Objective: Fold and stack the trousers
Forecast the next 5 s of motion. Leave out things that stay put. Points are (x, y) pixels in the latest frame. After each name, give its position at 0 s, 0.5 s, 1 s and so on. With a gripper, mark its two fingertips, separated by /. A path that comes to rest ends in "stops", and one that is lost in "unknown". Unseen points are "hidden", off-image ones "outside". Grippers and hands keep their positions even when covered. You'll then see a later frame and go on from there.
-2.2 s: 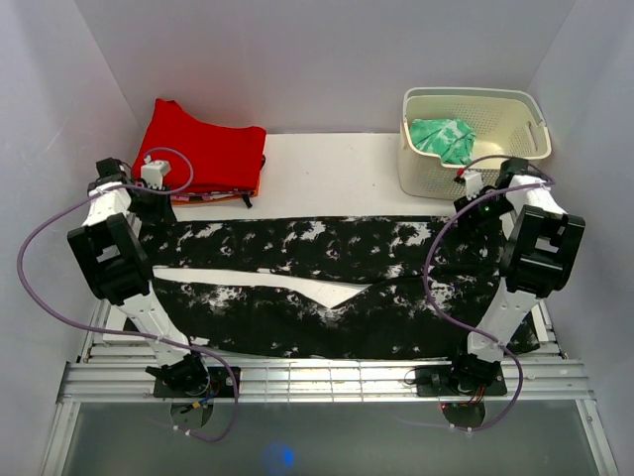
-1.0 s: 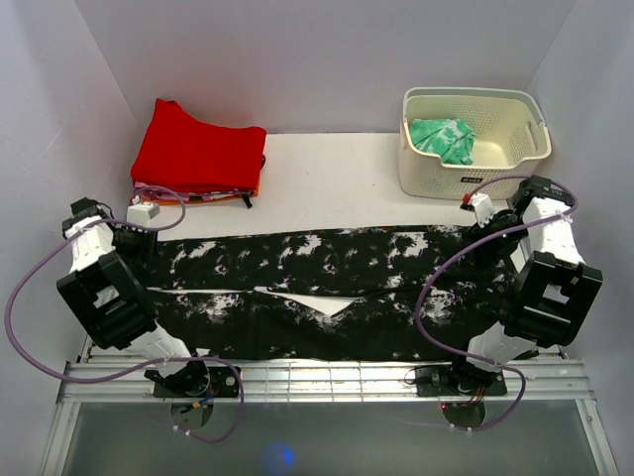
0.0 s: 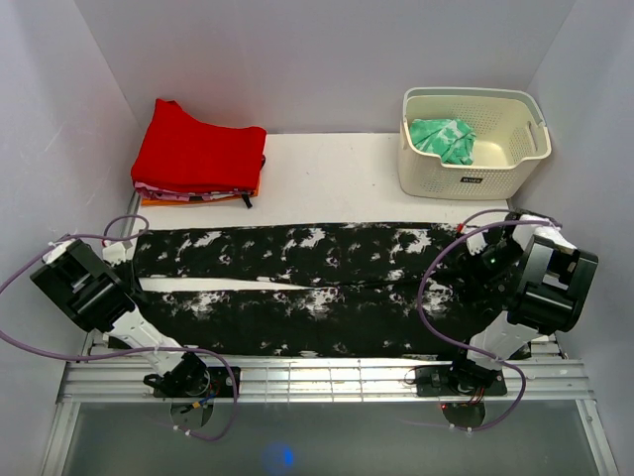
robot's left gripper: (139, 306)/(147, 302) (130, 294)/(146, 292) (131, 292)/(147, 290) (134, 291)/(144, 289) (135, 292)/(136, 292) (116, 241)/(136, 241) (146, 207)/(161, 209) (152, 212)/(163, 218) (152, 230)/(159, 234) (152, 230)/(159, 236) (152, 234)/(160, 240)
robot's right gripper: (467, 299)/(475, 295) (499, 271)/(516, 269) (492, 293)/(506, 295) (499, 289)/(499, 289) (508, 297)/(508, 297) (506, 260)/(523, 258) (477, 230)/(492, 223) (473, 237)/(487, 227) (470, 266)/(475, 260) (482, 240)/(497, 228) (469, 236)/(490, 230)

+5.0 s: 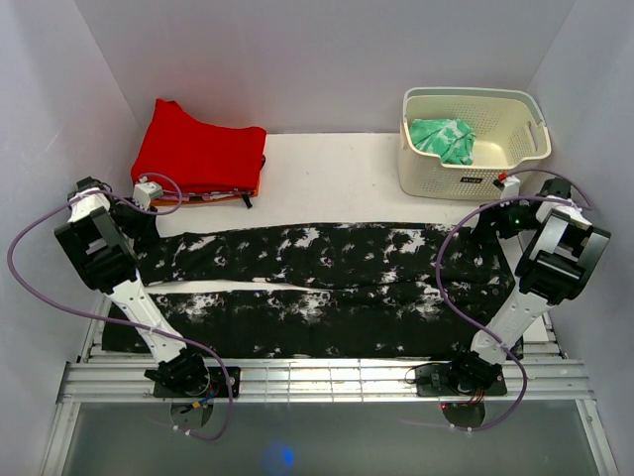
black and white patterned trousers: (329, 293) (329, 293) (329, 293) (329, 294) (330, 293) (334, 289) (335, 286) (337, 282) (336, 304) (337, 313) (329, 282)
robot's left gripper: (152, 234)/(160, 239) (152, 235)/(159, 240) (145, 240)/(154, 246) (145, 242)/(153, 249) (151, 244)/(151, 244) (152, 238)/(152, 238) (150, 230)/(150, 230) (136, 215)/(136, 215) (120, 291)/(120, 291) (139, 323)/(139, 323) (141, 277)/(141, 277)
robot's right gripper: (471, 236)/(491, 229) (476, 222)/(498, 216) (476, 229)/(494, 223) (482, 234)/(482, 234) (489, 224)/(489, 224) (498, 211)/(498, 211) (501, 210)/(501, 210) (513, 204)/(513, 204) (517, 286)/(517, 286) (505, 310)/(505, 310) (499, 273)/(499, 273)

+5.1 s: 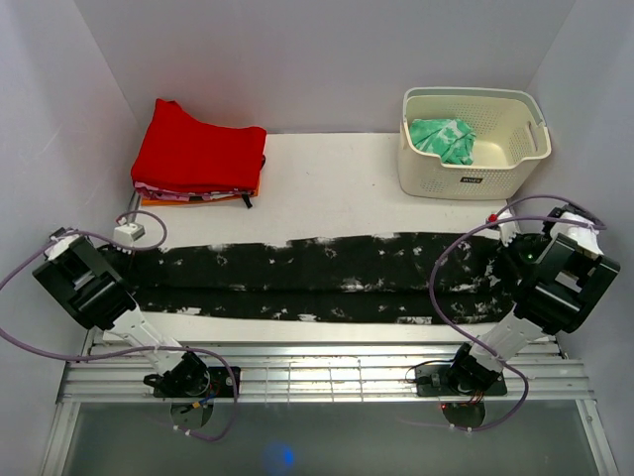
robot's left gripper: (142, 280)/(142, 280) (124, 230)/(124, 230) (118, 268)/(118, 268) (130, 286)/(130, 286) (97, 257)/(119, 270) (207, 257)/(215, 275) (255, 277)/(259, 295) (269, 286)/(272, 302) (272, 302)/(272, 304) (271, 312)/(271, 312) (268, 288)/(271, 301)
robot's right gripper: (498, 276)/(498, 276) (510, 238)/(510, 238) (503, 294)/(503, 294) (502, 300)/(502, 300) (515, 270)/(527, 253) (398, 284)/(399, 271) (382, 304)/(383, 295) (380, 302)/(380, 302) (377, 318)/(377, 318) (376, 320)/(376, 317) (393, 301)/(399, 280)

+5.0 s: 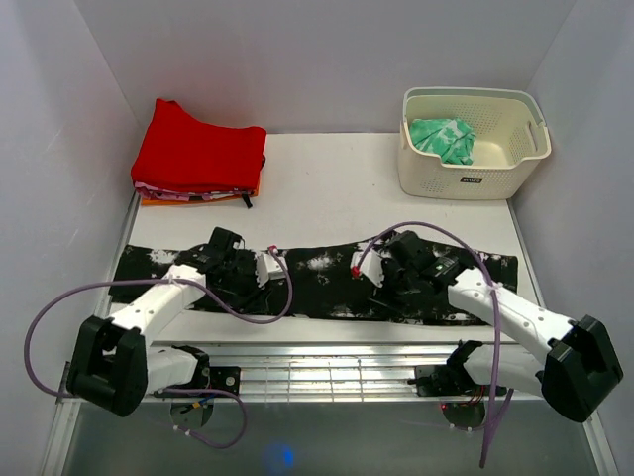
robot's left gripper: (266, 298)/(269, 310) (305, 275)/(308, 286) (315, 277)/(318, 284) (363, 211)/(366, 216) (386, 241)/(392, 246) (394, 241)/(394, 241) (383, 223)/(389, 226) (334, 166)/(357, 179) (212, 207)/(240, 213) (182, 282)/(208, 284) (144, 269)/(171, 262)
robot's right gripper: (385, 304)/(390, 285) (463, 294)/(475, 280) (464, 326)/(467, 322) (466, 326)/(466, 325) (466, 326)/(467, 325) (466, 326)/(467, 326) (467, 326)/(467, 325) (486, 241)/(510, 220) (425, 255)/(442, 243) (430, 285)/(452, 277) (406, 262)/(420, 248)

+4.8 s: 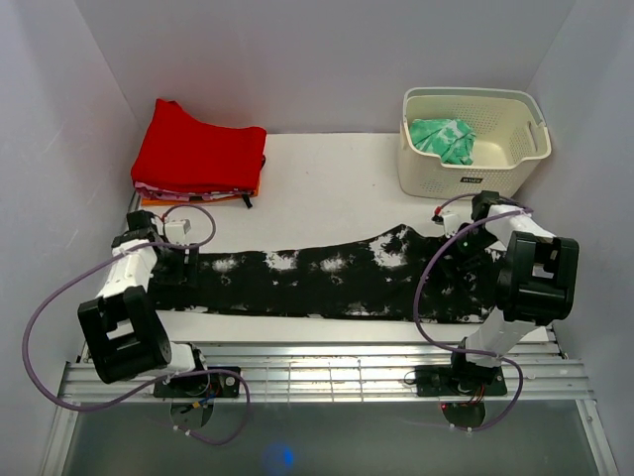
black and white patterned trousers: (341, 280) (344, 280) (346, 280) (346, 280) (353, 276) (367, 270) stops
robot's left gripper: (174, 284)/(200, 284) (130, 283)/(154, 269) (123, 302)/(141, 280) (132, 303)/(147, 280) (144, 294)/(160, 276) (151, 282)/(164, 263) (160, 271)/(169, 250) (160, 264)/(166, 242) (159, 266)/(166, 244) (162, 272)/(169, 249) (163, 273)/(170, 250)
robot's right gripper: (435, 283)/(457, 275) (366, 255)/(372, 242) (293, 296)/(293, 292) (238, 281)/(239, 279) (268, 290)/(269, 289) (285, 280)/(286, 277) (241, 279)/(245, 270) (221, 281)/(224, 273) (211, 279)/(214, 271) (211, 281)/(213, 274) (209, 279)/(210, 276)

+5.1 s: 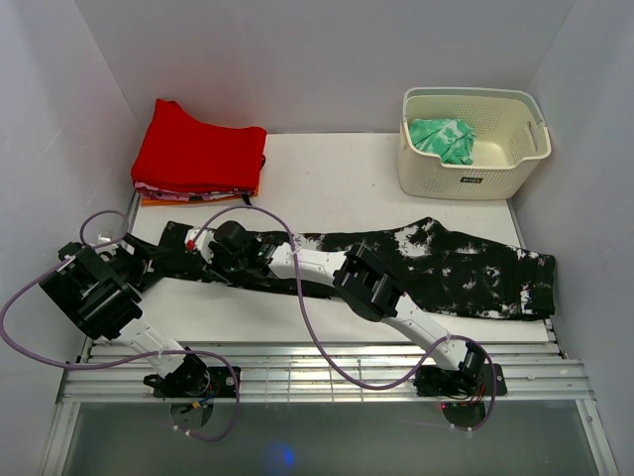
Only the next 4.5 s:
black and white patterned trousers: (371, 268) (371, 268) (371, 268) (370, 269) (369, 269) (369, 270) (367, 270) (363, 272) (359, 273) (358, 274)
robot's left gripper: (163, 273)/(170, 250) (163, 273)/(169, 250) (161, 274)/(167, 251) (160, 275)/(166, 251) (157, 273)/(164, 250) (132, 249)/(151, 238) (186, 253)/(201, 249) (175, 259)/(187, 253) (128, 248)/(151, 241) (142, 263)/(158, 259)
robot's right gripper: (209, 278)/(210, 276) (208, 277)/(208, 277) (207, 276)/(207, 276) (208, 277)/(208, 277) (200, 281)/(202, 273) (218, 284)/(225, 260) (325, 277)/(330, 263) (378, 293)/(380, 289) stops

